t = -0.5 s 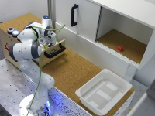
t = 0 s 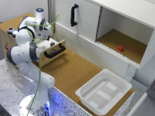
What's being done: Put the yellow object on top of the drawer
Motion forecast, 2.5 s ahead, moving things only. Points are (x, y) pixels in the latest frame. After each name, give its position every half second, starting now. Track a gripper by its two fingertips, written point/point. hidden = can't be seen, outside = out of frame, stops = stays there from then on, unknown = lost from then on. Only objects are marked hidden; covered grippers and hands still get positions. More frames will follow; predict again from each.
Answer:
gripper: (45, 37)/(42, 36) (39, 30)/(36, 30) (34, 28)/(31, 29) (35, 26)/(29, 28) (37, 25)/(30, 27) (42, 26)/(34, 26)

